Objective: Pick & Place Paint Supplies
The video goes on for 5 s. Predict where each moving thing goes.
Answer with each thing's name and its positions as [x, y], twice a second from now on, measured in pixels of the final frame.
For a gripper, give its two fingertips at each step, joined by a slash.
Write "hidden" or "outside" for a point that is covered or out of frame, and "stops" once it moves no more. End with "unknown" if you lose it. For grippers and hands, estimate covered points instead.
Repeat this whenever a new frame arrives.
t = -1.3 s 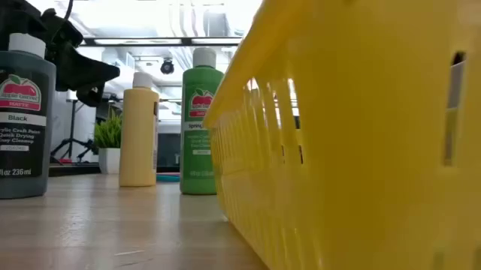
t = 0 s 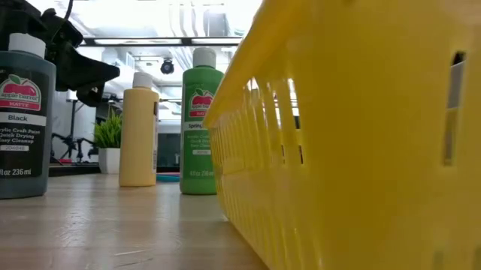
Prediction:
robot's left gripper: [118, 73]/[118, 73] [118, 73]/[118, 73] [118, 73]/[118, 73] outside outside [158, 2]/[158, 2] [153, 32]/[153, 30] [151, 63]/[148, 45] [152, 82]/[149, 67] [141, 95]/[138, 83] [150, 97]/[148, 87]

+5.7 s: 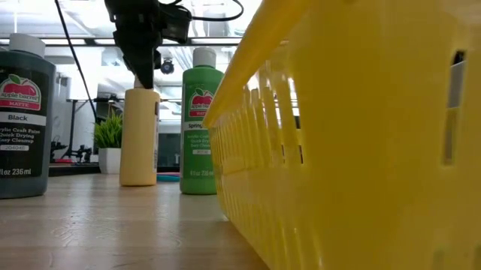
pale yellow paint bottle: [141, 132] [148, 113] [148, 45] [179, 24] [219, 6] [282, 2] hidden [334, 120] [307, 114] [304, 108] [309, 105]
yellow plastic basket: [352, 133] [352, 133] [352, 133] [352, 133] [352, 133] [352, 133] [352, 133] [327, 133] [290, 133] [275, 133] [274, 133]
robot's left gripper: [149, 94]/[148, 90] [154, 74]/[155, 67] [150, 12]/[151, 0] outside outside outside outside outside outside outside outside

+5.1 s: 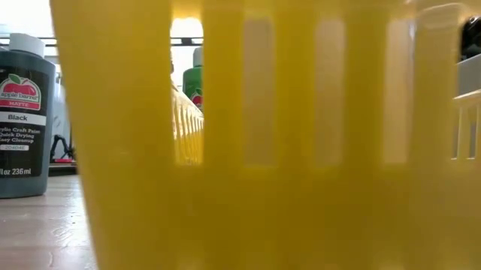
robot's left gripper: outside outside outside [207, 20]/[218, 2] [198, 33]/[212, 11] [198, 46]/[216, 18] [185, 83]/[200, 58] [200, 80]/[215, 52] [199, 86]/[214, 60] [194, 105]/[208, 82] [200, 101]/[210, 85]

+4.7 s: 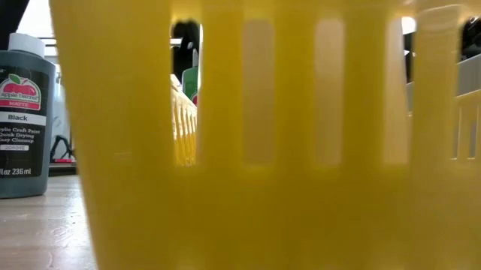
green paint bottle: [202, 124] [202, 124] [205, 124] [210, 73] hidden hidden hidden hidden hidden hidden hidden
robot's left gripper: [198, 104]/[213, 81] [201, 100]/[210, 86] [203, 99]/[212, 85] [207, 61]/[217, 39] outside outside outside [274, 4]/outside [261, 50]/[270, 2] [261, 58]/outside [264, 39]/outside

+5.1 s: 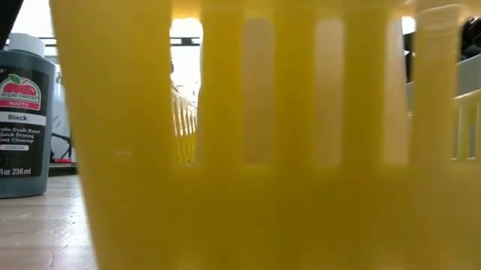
robot's left gripper: [262, 32]/outside outside [187, 7]/outside [157, 13]/outside [86, 29]/[103, 5] [52, 48]/[73, 31] [38, 66]/[60, 45] [15, 89]/[39, 70] [18, 95]/[40, 76] [23, 92]/[39, 77] [43, 77]/[60, 57]

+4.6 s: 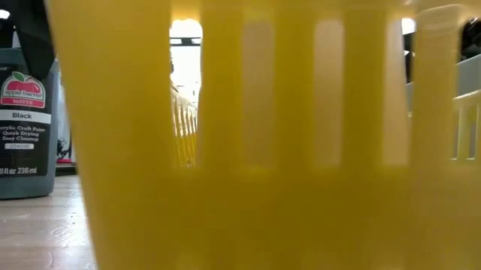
black paint bottle: [26, 118] hidden hidden [195, 71] hidden hidden hidden hidden hidden hidden hidden
robot's left gripper: [26, 92]/[42, 76] [52, 72]/[68, 52] [115, 64]/[128, 43] [190, 62]/[203, 39] [225, 89]/[240, 66] [230, 97]/[245, 75] [233, 98]/[253, 74] [228, 100]/[256, 67] [214, 68]/[238, 30] outside outside

